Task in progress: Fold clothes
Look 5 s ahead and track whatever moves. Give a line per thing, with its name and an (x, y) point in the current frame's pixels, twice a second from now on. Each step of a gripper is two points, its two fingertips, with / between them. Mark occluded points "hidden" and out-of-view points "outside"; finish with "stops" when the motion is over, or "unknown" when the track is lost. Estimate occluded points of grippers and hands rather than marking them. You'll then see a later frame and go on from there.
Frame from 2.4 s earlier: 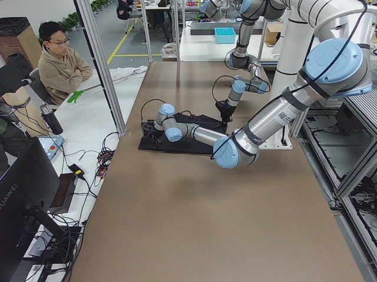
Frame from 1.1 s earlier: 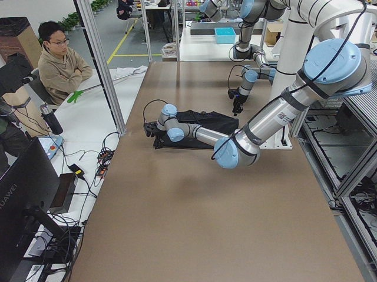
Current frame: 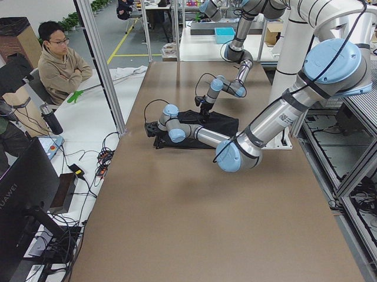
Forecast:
left gripper: (156, 148)/(158, 146) (157, 146)/(158, 145) (158, 145)/(159, 143) (158, 143)/(160, 141) (158, 143)/(159, 141) (158, 142)/(159, 141) (158, 142)/(159, 140) (158, 142)/(159, 140) (158, 142)/(159, 140) (183, 144)/(183, 142) (216, 148)/(214, 145)
right gripper: (201, 120)/(203, 120) (210, 119)/(212, 119) (219, 118)/(221, 119) (228, 117)/(230, 118) (230, 117)/(232, 118) (231, 118)/(233, 119) (231, 119)/(233, 119) (231, 119)/(233, 120) (232, 118)/(234, 119) (232, 115)/(234, 116) (232, 112)/(234, 113)

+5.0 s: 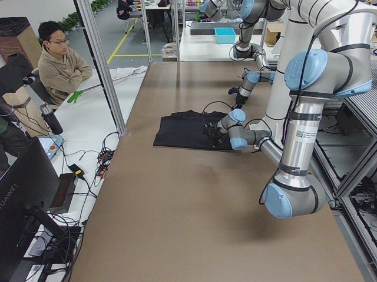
black T-shirt: (197, 130) (197, 130) (197, 130) (197, 130) (196, 130) (193, 129) (185, 129) (179, 128) (176, 127) stops
left gripper: (214, 147)/(213, 145) (238, 151)/(236, 149) (242, 148)/(240, 147) (240, 144)/(239, 143) (235, 133)/(234, 132) (221, 124)/(220, 122) (187, 124)/(187, 123) (162, 130)/(163, 128) (152, 145)/(154, 142) (135, 175)/(135, 172) (118, 206)/(116, 203)
right gripper: (232, 112)/(234, 113) (231, 113)/(233, 114) (230, 113)/(233, 114) (230, 112)/(232, 113) (225, 106)/(227, 107) (215, 99)/(216, 100) (193, 99)/(195, 100) (174, 101)/(176, 102) (160, 106)/(162, 107) (163, 94)/(165, 94) (167, 81)/(169, 81)

